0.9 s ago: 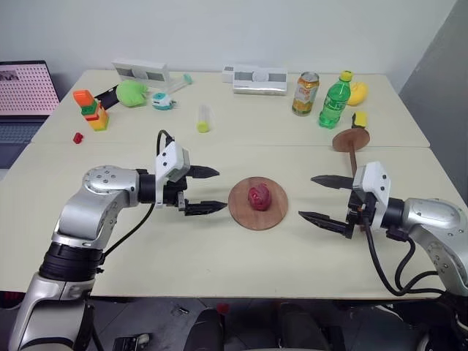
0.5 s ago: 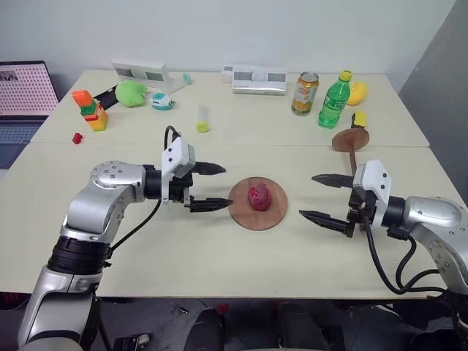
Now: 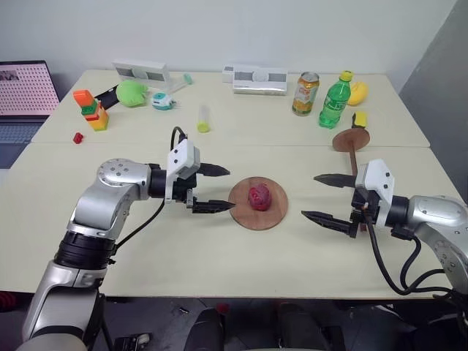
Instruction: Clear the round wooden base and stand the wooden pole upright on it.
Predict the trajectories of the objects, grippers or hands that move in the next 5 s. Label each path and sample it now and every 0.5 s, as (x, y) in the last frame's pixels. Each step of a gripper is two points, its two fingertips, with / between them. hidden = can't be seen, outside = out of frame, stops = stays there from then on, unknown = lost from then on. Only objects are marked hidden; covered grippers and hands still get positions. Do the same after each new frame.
red round fruit: (260, 197) (260, 196) (261, 196) (230, 178) (199, 160) (181, 149) (180, 148) (177, 149) (173, 150) stops
wooden pole with disc top: (354, 167) (354, 167) (354, 167) (354, 167) (354, 167) (354, 167) (354, 167) (352, 165) (350, 165) (324, 112) (278, 95)
left gripper: (236, 205)/(230, 173) (254, 206)/(252, 177) (273, 211)/(273, 184) (243, 188)/(244, 169) (212, 165)/(215, 154) (188, 145)/(193, 136) (217, 173)/(215, 151) (243, 207)/(239, 176) (246, 217)/(245, 183) (238, 221)/(237, 188) (233, 223)/(232, 191)
right gripper: (301, 212)/(313, 178) (300, 217)/(310, 181) (298, 222)/(306, 183) (289, 210)/(302, 175) (281, 198)/(297, 168) (281, 188)/(300, 161) (312, 175)/(331, 152) (334, 180)/(352, 166) (342, 185)/(353, 178) (312, 143)/(319, 139) (263, 135)/(270, 130)

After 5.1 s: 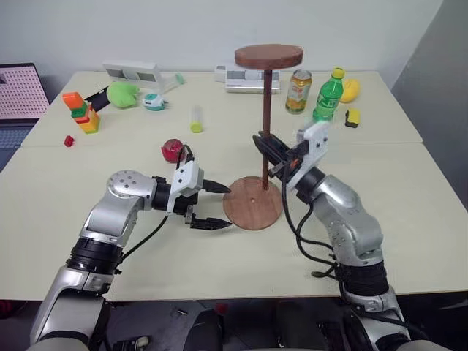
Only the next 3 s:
wooden pole with disc top: (268, 94) (245, 122) (244, 124) (253, 136) (252, 136) (255, 136) (257, 137)
left gripper: (233, 224)/(231, 191) (231, 231)/(230, 198) (230, 233)/(229, 200) (232, 231)/(229, 199) (233, 230)/(229, 198) (232, 226)/(228, 195) (229, 222)/(225, 192)
right gripper: (252, 136)/(260, 131) (237, 158)/(244, 154) (236, 158)/(243, 154) (241, 167)/(247, 162) (240, 178)/(250, 171) (253, 199)/(270, 182) (273, 208)/(291, 180)

